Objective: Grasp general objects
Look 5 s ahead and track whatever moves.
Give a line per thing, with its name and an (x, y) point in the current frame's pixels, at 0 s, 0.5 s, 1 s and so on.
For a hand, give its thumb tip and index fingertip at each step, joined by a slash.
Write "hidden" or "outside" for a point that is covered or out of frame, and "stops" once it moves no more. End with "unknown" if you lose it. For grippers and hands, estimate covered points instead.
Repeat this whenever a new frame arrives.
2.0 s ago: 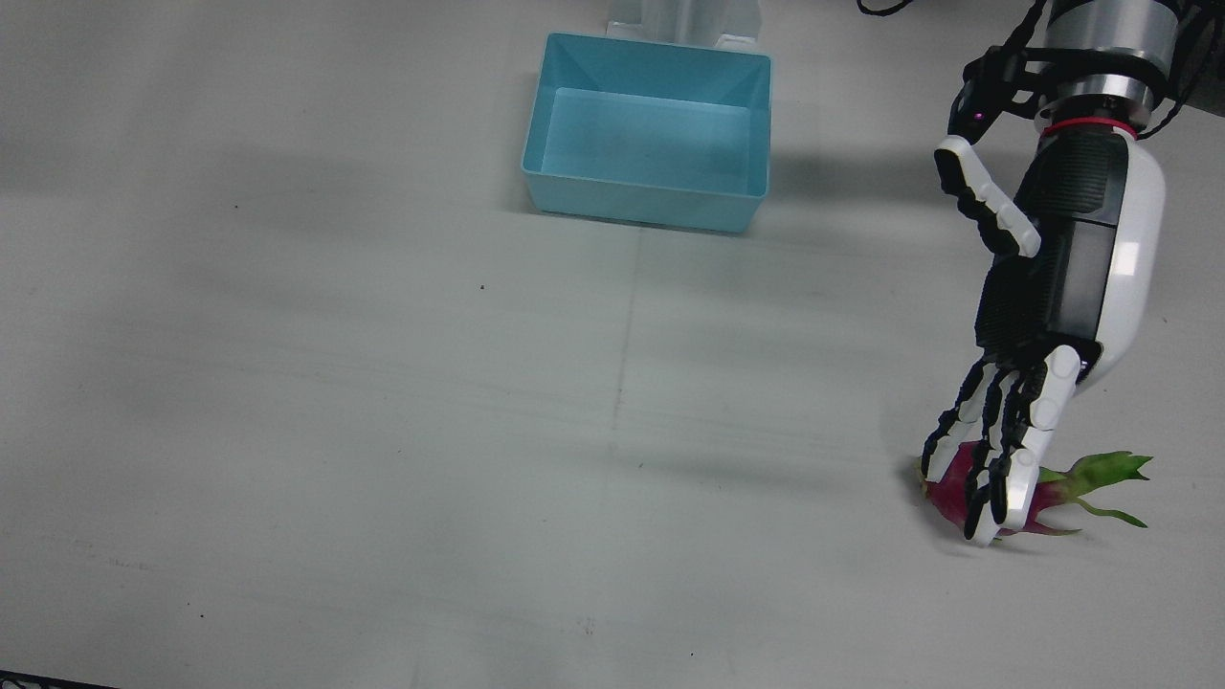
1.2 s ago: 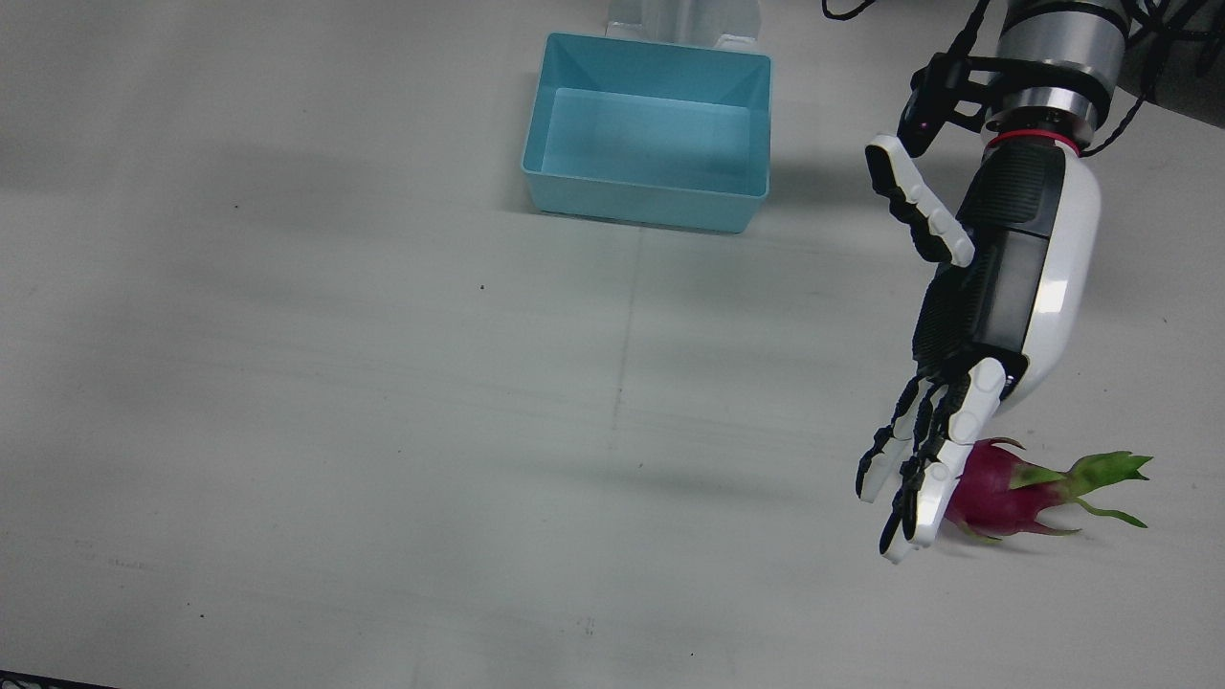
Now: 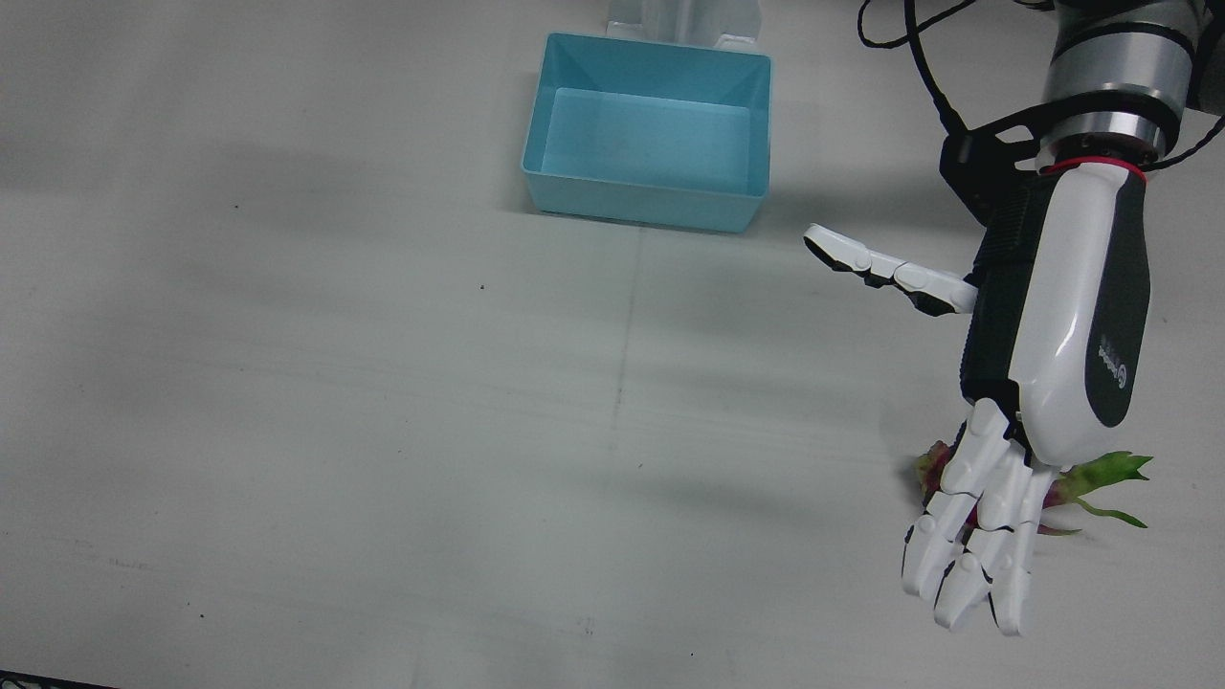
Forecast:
five-fingered robot hand: (808, 235)/(913, 586) (826, 229)/(930, 556) (847, 236)/(953, 536) (883, 295)/(1000, 556) (910, 345)/(1036, 570) (904, 358)/(1030, 561) (898, 372)/(1024, 551) (897, 386)/(1021, 554) (900, 402)/(1020, 565) (917, 422)/(1027, 568) (935, 443)/(1034, 572)

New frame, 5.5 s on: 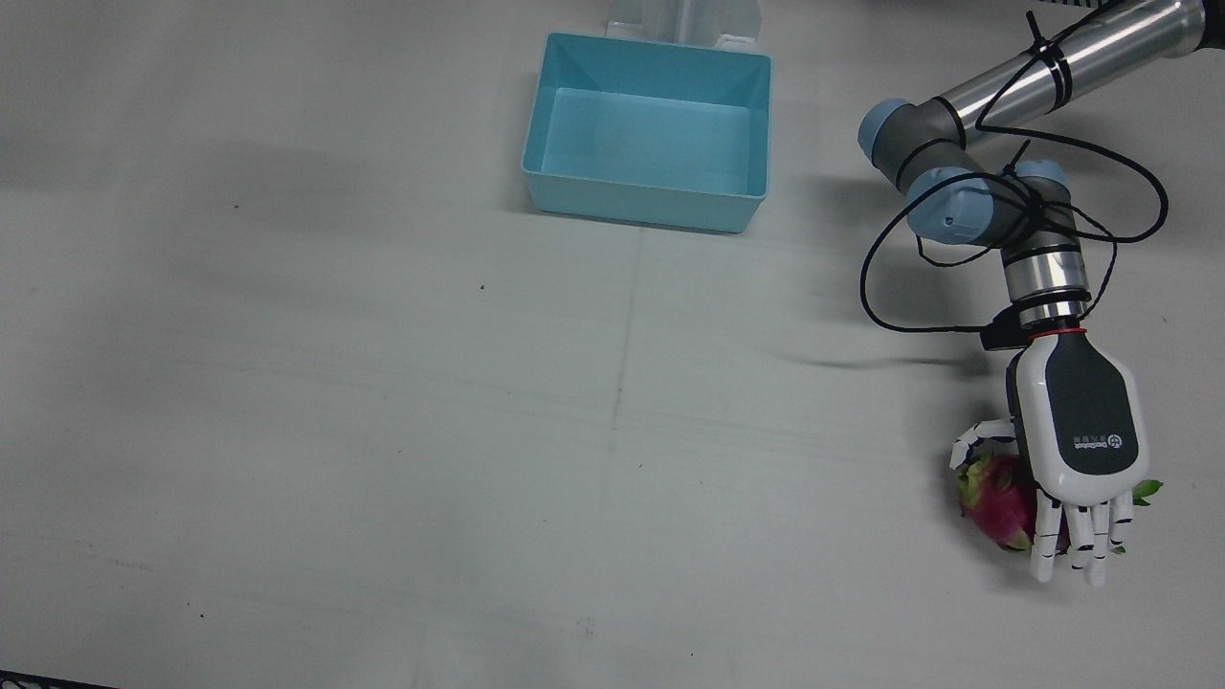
pink dragon fruit: (1024, 501) (1035, 499) (1088, 507) (1155, 506) (1025, 414) (895, 322) (777, 233) (709, 152) (642, 72) (588, 8) (588, 9)
five-fingered robot hand: (953, 463)/(1041, 576) (957, 444)/(1063, 558) (999, 433)/(1124, 563) (1063, 413)/(1189, 576) (982, 304)/(1028, 481) (901, 194)/(866, 386) (823, 100)/(723, 290) (757, 64)/(654, 188) (690, 29)/(585, 87) (637, 0)/(531, 8) (636, 0)/(536, 22)

